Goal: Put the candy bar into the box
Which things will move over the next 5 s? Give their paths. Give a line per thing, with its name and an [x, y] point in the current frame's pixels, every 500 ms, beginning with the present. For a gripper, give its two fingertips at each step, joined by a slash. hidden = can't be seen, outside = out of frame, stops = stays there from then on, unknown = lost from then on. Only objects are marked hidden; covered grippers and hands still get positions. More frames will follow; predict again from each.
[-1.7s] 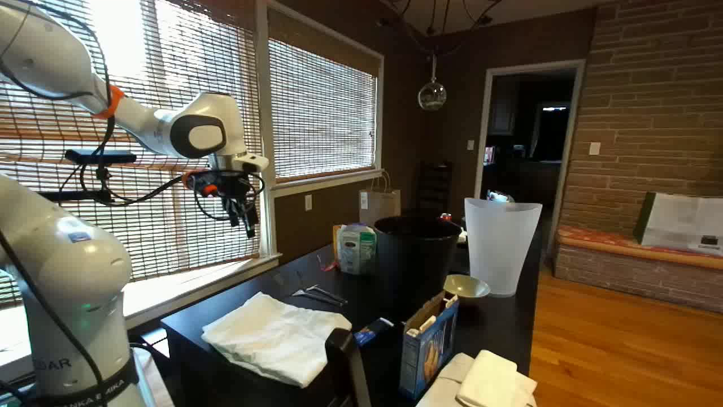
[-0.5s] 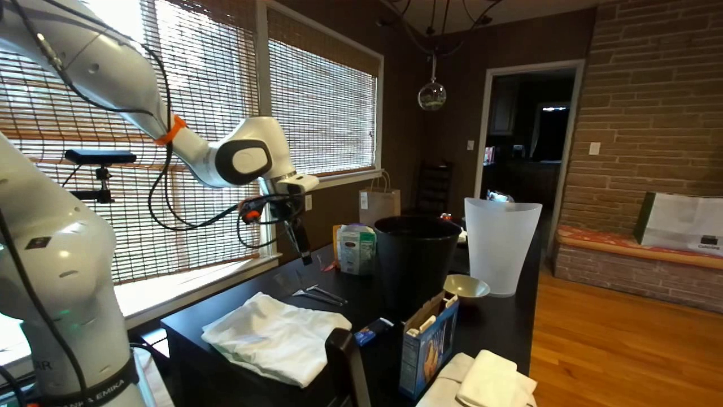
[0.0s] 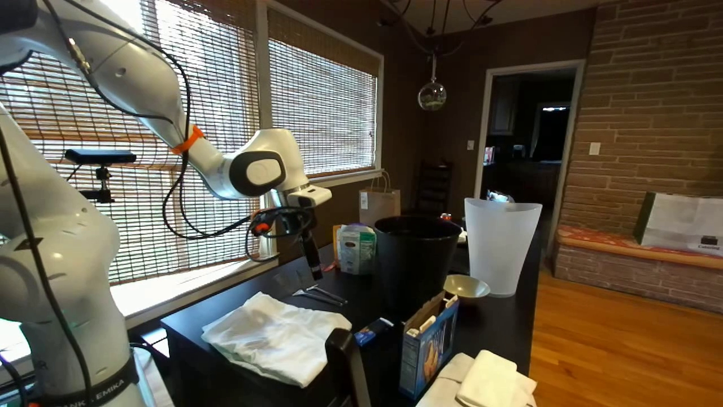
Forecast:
gripper: [320, 278]/[315, 265] [326, 294]/[326, 279] [330, 331]/[335, 311] [329, 338]/[336, 318] [326, 348]/[335, 327] [334, 348]/[341, 325] [347, 348]/[353, 323] [348, 351]/[354, 330] [351, 346]/[353, 338] [350, 341]/[350, 341] [353, 340]/[353, 340]

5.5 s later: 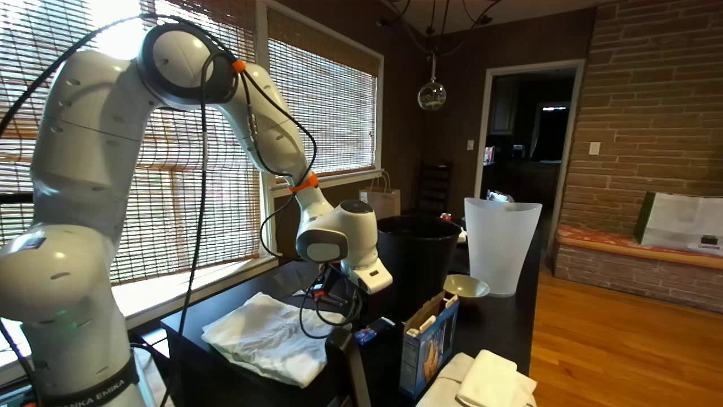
wrapped candy bar: [373, 331] [373, 331] [373, 331] [373, 330] [374, 327] [374, 325] [372, 322] [369, 316] [373, 306] [376, 297] [382, 288]
gripper: [363, 327]/[363, 327] [356, 334]/[359, 320] [353, 344]/[355, 319] [358, 347]/[359, 325] [362, 343]/[362, 334] [365, 338]/[365, 336] [363, 325]/[363, 323] [355, 316]/[356, 315] [354, 314]/[355, 313] [359, 300]/[360, 299] [368, 273]/[370, 273]

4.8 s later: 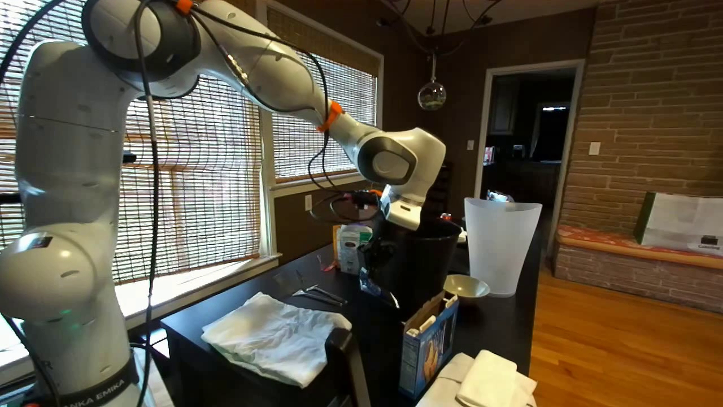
wrapped candy bar: [378, 292] [387, 283] [395, 274] [395, 266] [413, 276] [429, 275] [430, 275] [436, 277] [450, 281] [452, 284] [443, 289]
gripper: [365, 282]/[366, 282] [374, 264]/[375, 264] [384, 259]/[386, 259] [385, 251]/[387, 251] [405, 263]/[406, 263] [426, 265]/[425, 266] [428, 266]/[427, 266] [434, 265]/[432, 265] [459, 266]/[457, 267] [464, 266]/[462, 267] [456, 271]/[454, 272]

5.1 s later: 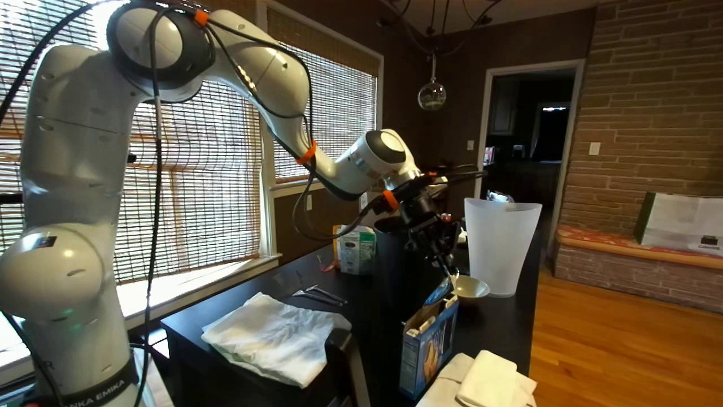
wrapped candy bar: [441, 291] [434, 298] [431, 304] [428, 309] [425, 312] [422, 316] stops
blue cardboard box: [428, 347] [428, 347] [428, 347] [428, 347] [427, 348] [426, 348] [427, 349] [436, 357] [448, 369] [453, 375] [452, 375]
gripper: [453, 273]/[451, 274] [447, 280]/[445, 281] [444, 285]/[442, 287] [440, 289]/[437, 291] [436, 294]/[434, 295] [433, 299]/[431, 300] [432, 302]/[430, 304] [429, 308]/[427, 310] [433, 308]/[422, 314] [435, 306]/[421, 313] [460, 293]/[430, 310]

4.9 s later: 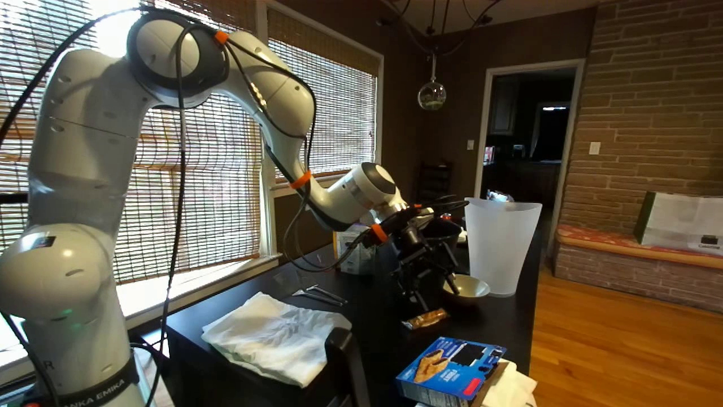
blue cardboard box: [452, 375] [452, 375] [452, 375] [452, 375] [451, 375] [451, 375] [447, 374] [442, 372] [440, 370] [438, 369] [439, 363]
gripper: [456, 293]/[429, 309] [463, 293]/[428, 312] [489, 316]/[448, 327] [498, 346]/[455, 338] [501, 360]/[461, 341] [495, 370]/[456, 344] [496, 378]/[459, 351] [482, 372]/[466, 360] [475, 364]/[474, 364] [475, 360]/[474, 359] [471, 346]/[471, 346]

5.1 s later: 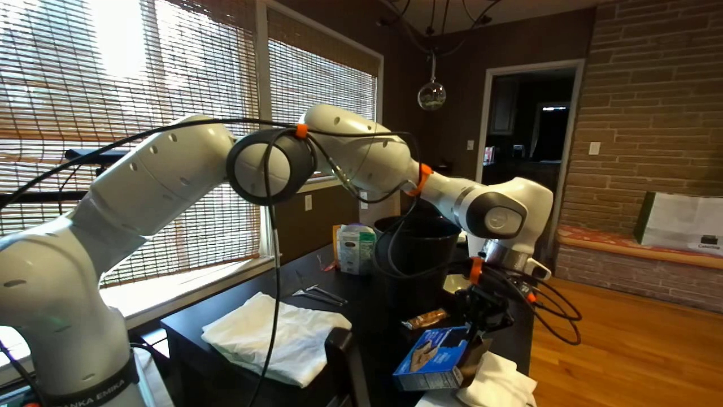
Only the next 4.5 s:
blue cardboard box: [439, 362] [437, 356] [430, 354] [430, 352] [434, 350] [434, 350] [434, 350] [434, 349] [432, 349] [428, 347]
gripper: [471, 343]/[471, 343] [466, 327]/[466, 327] [458, 324]/[457, 324] [451, 316]/[451, 316] [439, 310]/[439, 310] [428, 313]/[428, 313] [433, 312]/[433, 312] [436, 313]/[435, 313] [435, 312]/[431, 313] [428, 314]/[425, 315]

